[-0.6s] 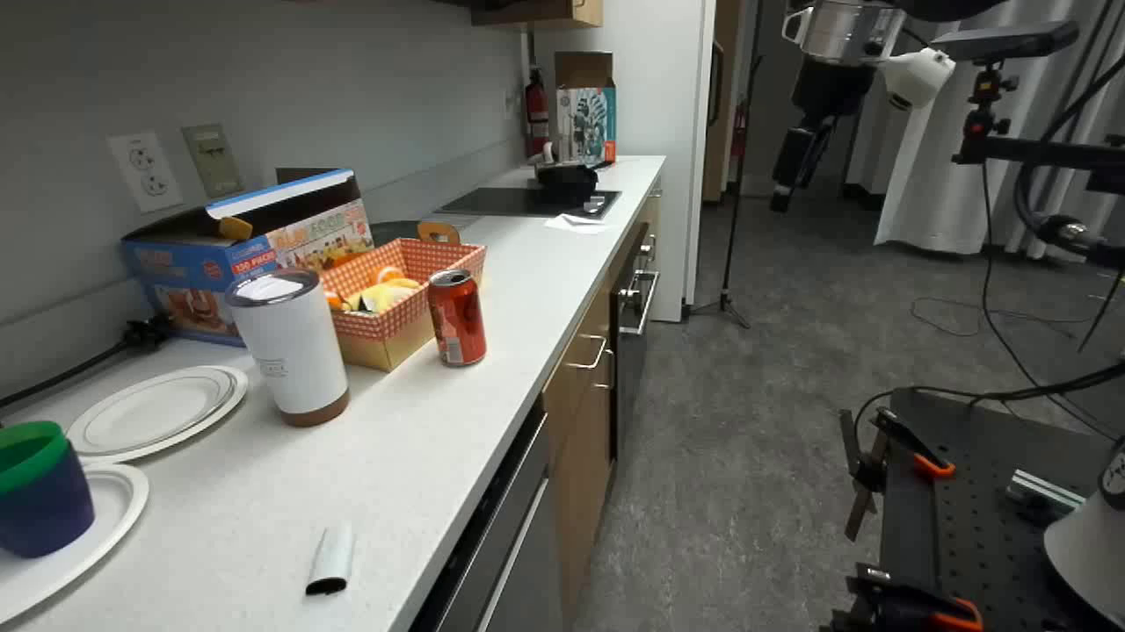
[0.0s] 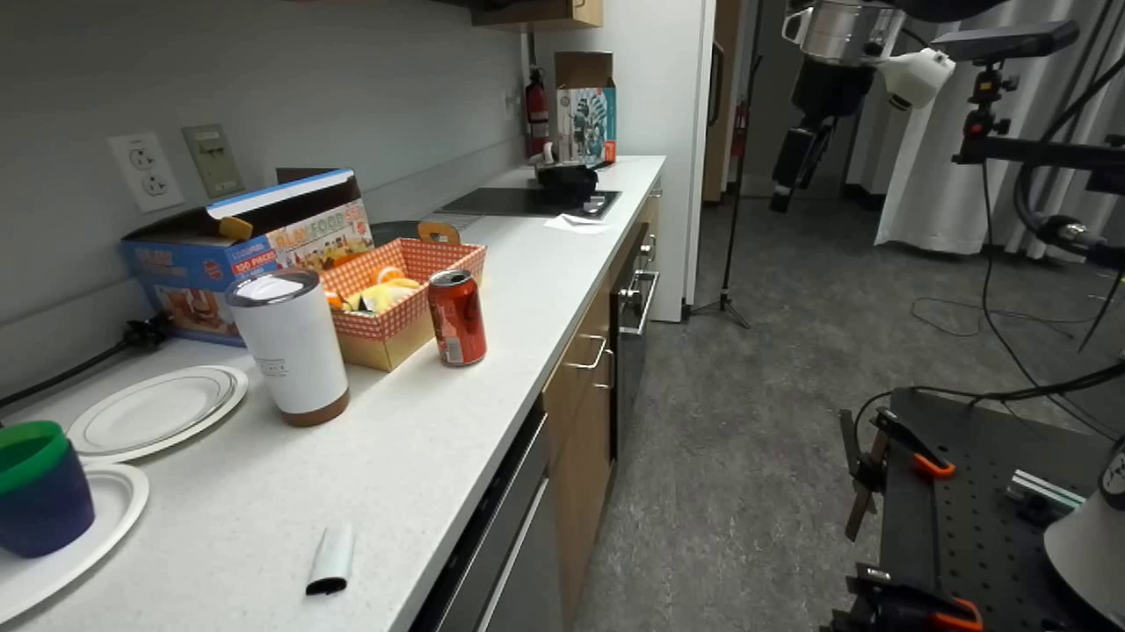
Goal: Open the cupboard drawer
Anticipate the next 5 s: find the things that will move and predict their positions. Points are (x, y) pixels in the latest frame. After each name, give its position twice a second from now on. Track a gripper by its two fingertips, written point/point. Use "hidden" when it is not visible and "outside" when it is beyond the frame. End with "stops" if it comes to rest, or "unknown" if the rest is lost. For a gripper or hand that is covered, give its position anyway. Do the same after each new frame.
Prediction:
gripper: (799, 185)/(778, 208) (734, 155)/(703, 176) (687, 156)/(645, 177) (722, 187)/(679, 207) (731, 263)/(684, 273) (710, 282)/(665, 292) (708, 295)/(662, 301) (691, 329)/(644, 329) (655, 342)/(610, 336) (644, 353)/(600, 344) (657, 354)/(614, 346)

